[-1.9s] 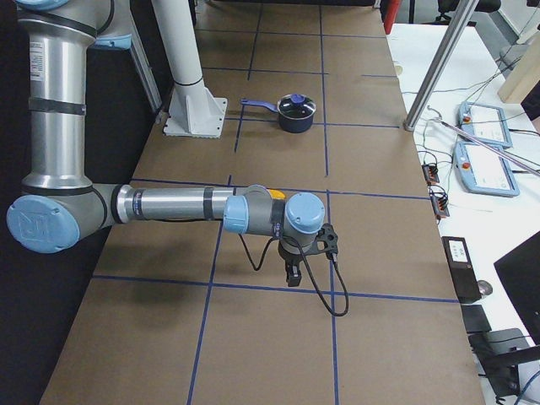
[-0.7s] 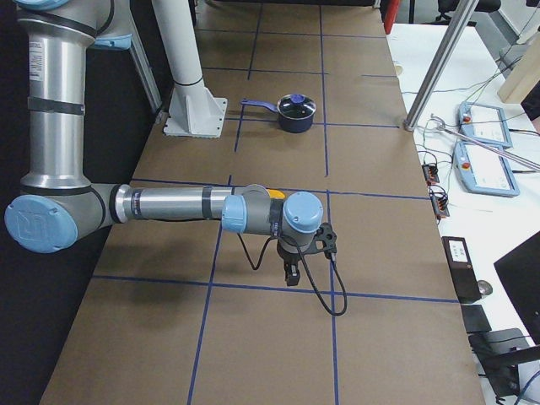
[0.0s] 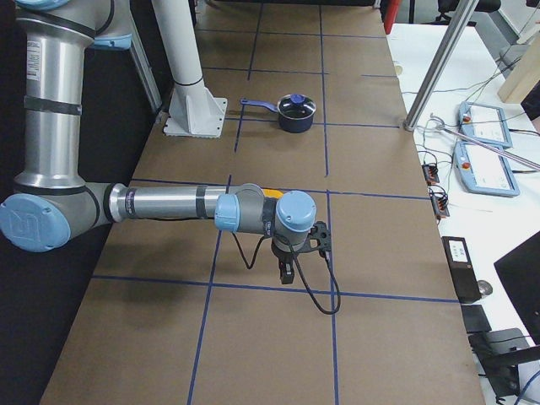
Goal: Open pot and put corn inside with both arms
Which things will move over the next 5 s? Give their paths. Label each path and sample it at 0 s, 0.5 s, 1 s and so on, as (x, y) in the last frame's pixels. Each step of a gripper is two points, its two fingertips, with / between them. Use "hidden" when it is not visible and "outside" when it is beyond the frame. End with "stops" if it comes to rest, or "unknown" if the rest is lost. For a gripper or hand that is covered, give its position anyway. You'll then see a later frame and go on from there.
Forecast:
glass pot lid with blue knob: (296, 105) (296, 105) (296, 105) (296, 105) (296, 105) (296, 105) (296, 105) (296, 105) (297, 99) (296, 88) (292, 76)
robot's left gripper: outside outside outside/(296, 4) (299, 20)/(297, 26) (285, 54)/(284, 63) (291, 76)/(292, 88) (294, 89)/(295, 101) (295, 94)/(295, 106) (295, 96)/(296, 104) (294, 78)/(294, 86) (289, 61)/(288, 68)

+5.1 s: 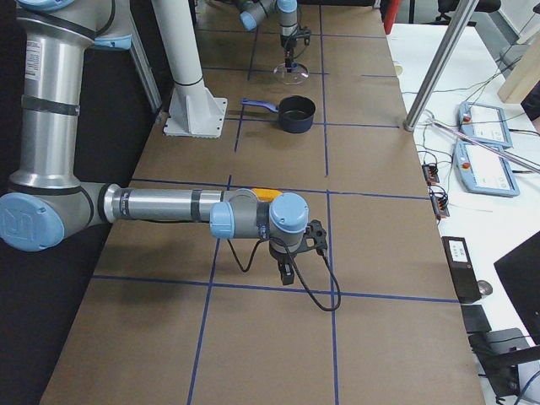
yellow corn cob: (268, 195) (268, 195) (268, 195) (268, 195) (268, 195) (268, 195) (268, 194) (269, 190) (274, 174) (282, 145) (291, 116)
robot's left gripper: (289, 62)/(288, 70) (288, 67)/(287, 75) (287, 72)/(286, 79) (293, 60)/(292, 70) (296, 45)/(296, 54) (297, 39)/(298, 48) stops
robot's right gripper: (278, 249)/(285, 277) (278, 249)/(284, 277) (278, 246)/(285, 275) (288, 227)/(291, 253) (285, 195)/(285, 218) (275, 185)/(272, 205) (266, 183)/(264, 201) (266, 191)/(265, 199) (277, 152)/(275, 159) (289, 103)/(287, 109) (293, 98)/(291, 104)

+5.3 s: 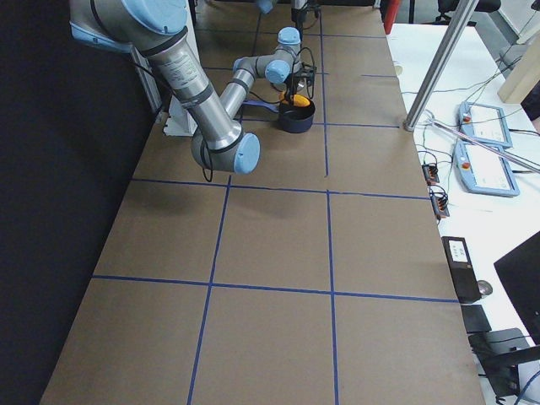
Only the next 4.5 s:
yellow corn cob: (295, 100) (295, 114) hidden hidden (294, 116) stops
robot's left gripper: (297, 38)/(298, 46) (297, 38)/(298, 46) (300, 24)/(298, 33) outside/(300, 3) outside stops
robot's right gripper: (293, 100)/(291, 106) (294, 99)/(289, 111) (302, 119)/(297, 137) (304, 180)/(305, 204) (285, 222)/(288, 250) (273, 234)/(276, 263) (273, 243)/(277, 271) (274, 244)/(278, 273) (276, 242)/(282, 271) (276, 241)/(282, 270)

